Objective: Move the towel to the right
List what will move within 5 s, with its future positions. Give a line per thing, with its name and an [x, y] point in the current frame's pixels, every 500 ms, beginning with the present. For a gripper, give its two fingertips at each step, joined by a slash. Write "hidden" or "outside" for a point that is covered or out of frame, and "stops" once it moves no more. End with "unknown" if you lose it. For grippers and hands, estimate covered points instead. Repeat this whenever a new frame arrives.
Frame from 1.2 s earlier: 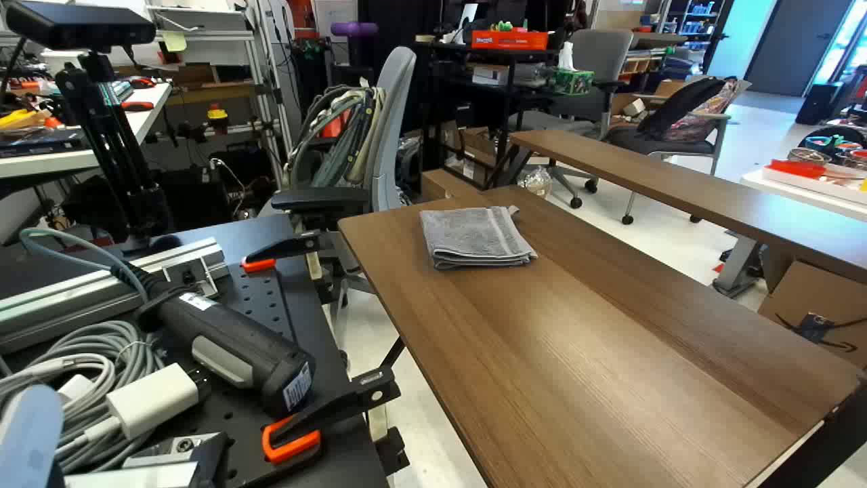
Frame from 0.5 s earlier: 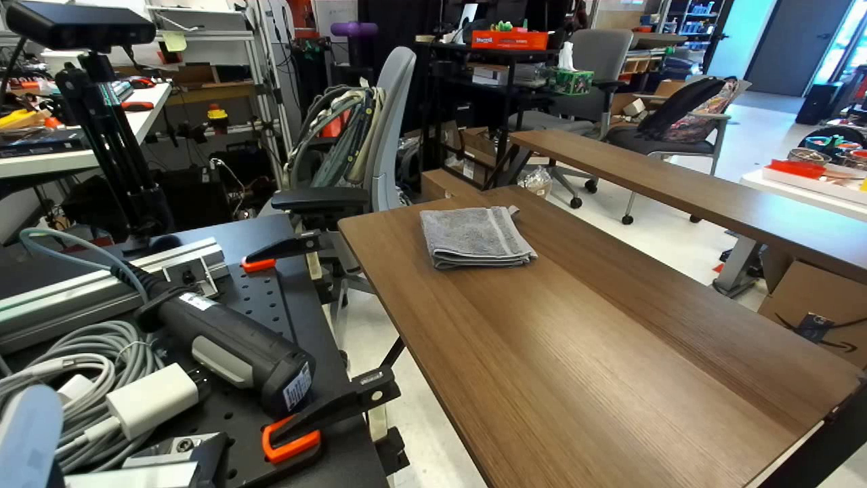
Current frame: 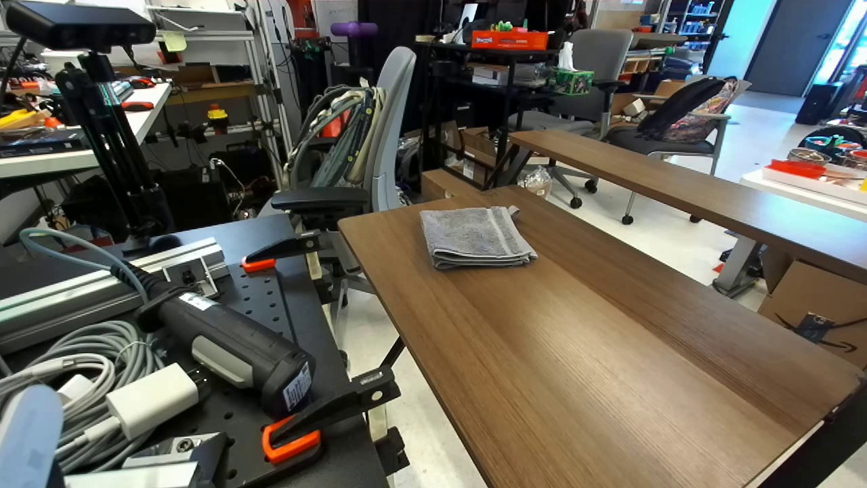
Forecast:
gripper: outside outside outside/[380, 5] [476, 66]/[415, 79] [495, 129]/[437, 132] [488, 184]/[436, 182] [495, 208]/[445, 205] [501, 209]/[455, 210] [517, 210]/[472, 214] [518, 211]/[473, 215] [494, 215]/[455, 221]

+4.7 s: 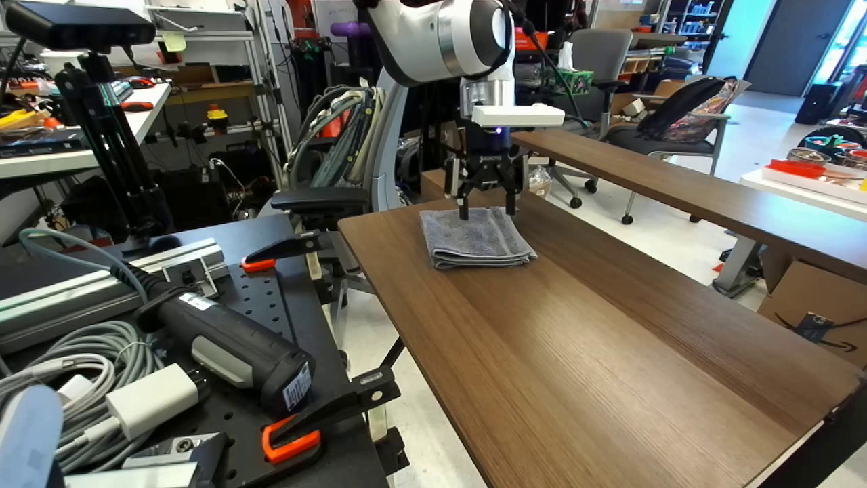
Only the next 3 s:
folded grey towel: [475, 237] [480, 238] [494, 240] [513, 251] [528, 267] [537, 278] [545, 284]
gripper: [509, 214]/[466, 218] [487, 216]/[451, 225] [502, 216]/[466, 229] [526, 231]/[487, 242] [545, 250]/[500, 256] [562, 266]/[513, 267] [570, 260]/[517, 261]

